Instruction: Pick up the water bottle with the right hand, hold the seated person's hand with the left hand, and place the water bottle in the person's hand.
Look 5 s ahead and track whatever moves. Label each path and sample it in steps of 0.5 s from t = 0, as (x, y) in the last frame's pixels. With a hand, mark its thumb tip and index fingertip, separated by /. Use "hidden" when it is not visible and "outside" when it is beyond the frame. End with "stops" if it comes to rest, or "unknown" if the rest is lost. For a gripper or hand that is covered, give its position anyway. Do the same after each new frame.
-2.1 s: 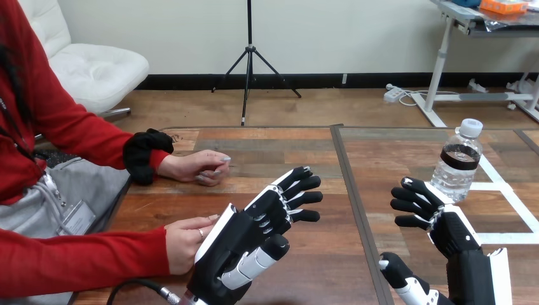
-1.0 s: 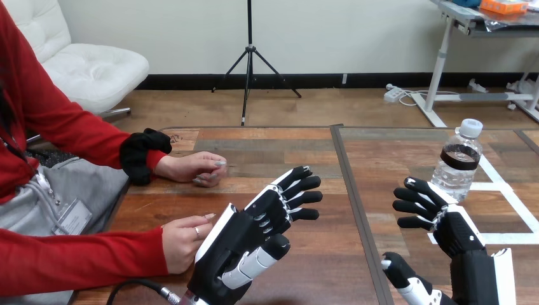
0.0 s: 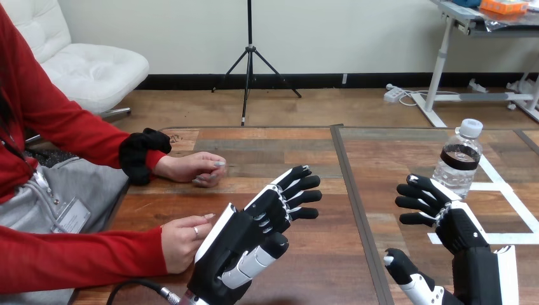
right robot hand: (387, 254)/(408, 179) (392, 249)/(417, 176) (404, 237)/(435, 170) (431, 214)/(470, 153) (468, 185)/(513, 129) (490, 161)/(532, 113) (501, 140)/(535, 104) (513, 120)/(538, 95) (508, 116)/(538, 95) (499, 121)/(538, 100) (488, 130)/(534, 109)

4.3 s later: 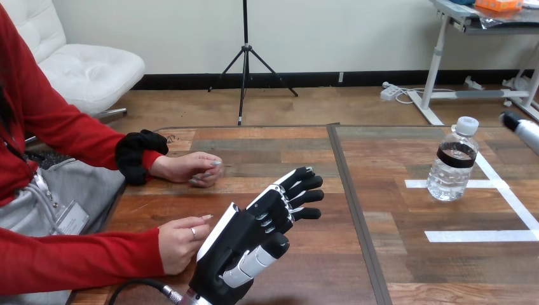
left robot hand: (280, 239)/(311, 170) (276, 240)/(311, 171) (272, 240)/(312, 171) (268, 241)/(312, 172) (260, 243)/(314, 173) (257, 249)/(317, 174) (255, 254)/(316, 177) (254, 260)/(316, 182) (253, 265)/(316, 186) (248, 270)/(314, 190) (246, 270)/(312, 192)
right robot hand: (503, 117)/(538, 97) (492, 126)/(535, 105) (481, 136)/(532, 114) (471, 145)/(528, 122) (478, 144)/(536, 123) (477, 150)/(538, 131) (476, 156)/(534, 135) (472, 152)/(531, 130) (469, 149)/(528, 126) (446, 147)/(503, 122) (428, 143)/(482, 120)

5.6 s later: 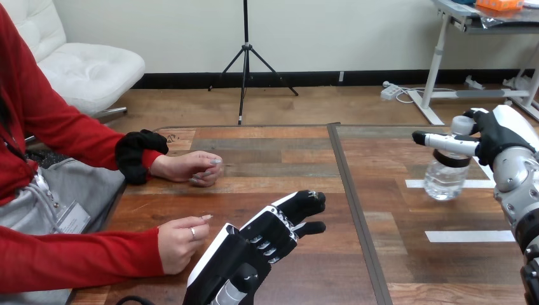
clear water bottle: (451, 161) (446, 161) (446, 161) (438, 162) (430, 164) (421, 169) (414, 173) (414, 173) (413, 173) (411, 174) (408, 177)
left robot hand: (248, 270)/(315, 195) (248, 271)/(318, 198) (248, 275)/(320, 201) (242, 274)/(316, 199) (237, 274)/(313, 198) (238, 274)/(314, 197) (238, 274)/(314, 197) (237, 274)/(316, 198) (236, 272)/(316, 198) stops
right robot hand: (413, 136)/(464, 114) (410, 136)/(461, 114) (410, 138)/(461, 113) (406, 144)/(450, 116) (402, 149)/(439, 120) (399, 151)/(427, 123) (395, 153)/(417, 126) (394, 151)/(416, 126) (392, 145)/(413, 124) (387, 140)/(408, 118) (378, 139)/(399, 115)

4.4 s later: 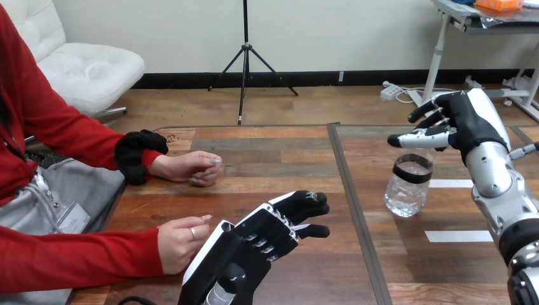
clear water bottle: (412, 174) (409, 176) (406, 179) (403, 181) (403, 181) (403, 181) (403, 181) (403, 181) (402, 182) (400, 183) (394, 184)
left robot hand: (235, 270)/(316, 196) (235, 269)/(317, 196) (236, 268)/(319, 196) (236, 267)/(320, 196) (234, 266)/(319, 196) (232, 265)/(317, 196) (230, 264)/(314, 196) (228, 264)/(311, 196) (220, 264)/(305, 193) (213, 264)/(299, 190) (206, 265)/(292, 190)
right robot hand: (388, 140)/(409, 119) (380, 139)/(401, 116) (372, 139)/(392, 113) (364, 138)/(383, 110) (364, 146)/(387, 108) (365, 144)/(392, 107) (367, 139)/(397, 106) (368, 138)/(402, 107) (366, 147)/(403, 118) (364, 157)/(403, 129) (358, 163)/(400, 134)

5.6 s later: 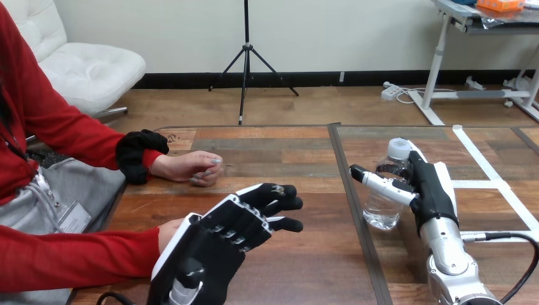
clear water bottle: (389, 185) (389, 185) (388, 185) (389, 186) (390, 187) (390, 188) (390, 190) (390, 191) (389, 188) (384, 176) (376, 159)
left robot hand: (193, 268)/(284, 190) (189, 268)/(282, 190) (187, 267)/(282, 189) (186, 267)/(282, 192) (187, 268)/(282, 194) (189, 269)/(283, 195) (189, 269)/(282, 194) (189, 270)/(280, 191) (193, 271)/(283, 191) (208, 278)/(292, 191) (231, 297)/(314, 187)
right robot hand: (350, 169)/(399, 142) (350, 178)/(401, 151) (347, 187)/(401, 158) (349, 191)/(401, 161) (354, 190)/(396, 167) (358, 187)/(385, 172) (360, 186)/(378, 175) (359, 186)/(376, 177) (358, 183)/(375, 174) (353, 173)/(370, 163) (343, 161)/(359, 149)

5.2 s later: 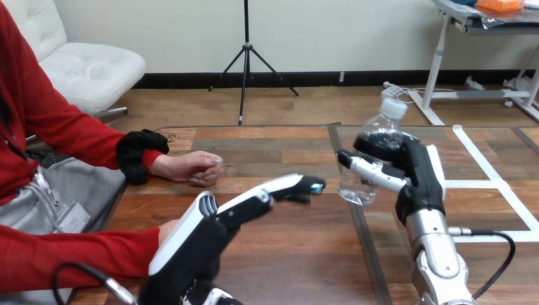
clear water bottle: (372, 152) (369, 149) (370, 145) (372, 142) (373, 138) (381, 138) (388, 136) (394, 127) (401, 124) (408, 123) (413, 122)
left robot hand: (240, 304)/(323, 185) (268, 304)/(309, 159) (247, 280)/(274, 144) (226, 256)/(239, 128) (205, 231)/(205, 113) (194, 241)/(199, 131) (182, 251)/(193, 150) (165, 266)/(184, 169) (153, 276)/(174, 183) (143, 285)/(165, 196) (136, 291)/(159, 204)
right robot hand: (339, 156)/(355, 143) (333, 152)/(349, 141) (334, 150)/(351, 138) (334, 148)/(352, 135) (335, 146)/(353, 132) (341, 146)/(359, 132) (347, 144)/(365, 130) (352, 134)/(370, 121) (358, 131)/(378, 117) (365, 130)/(385, 116) (370, 130)/(390, 115)

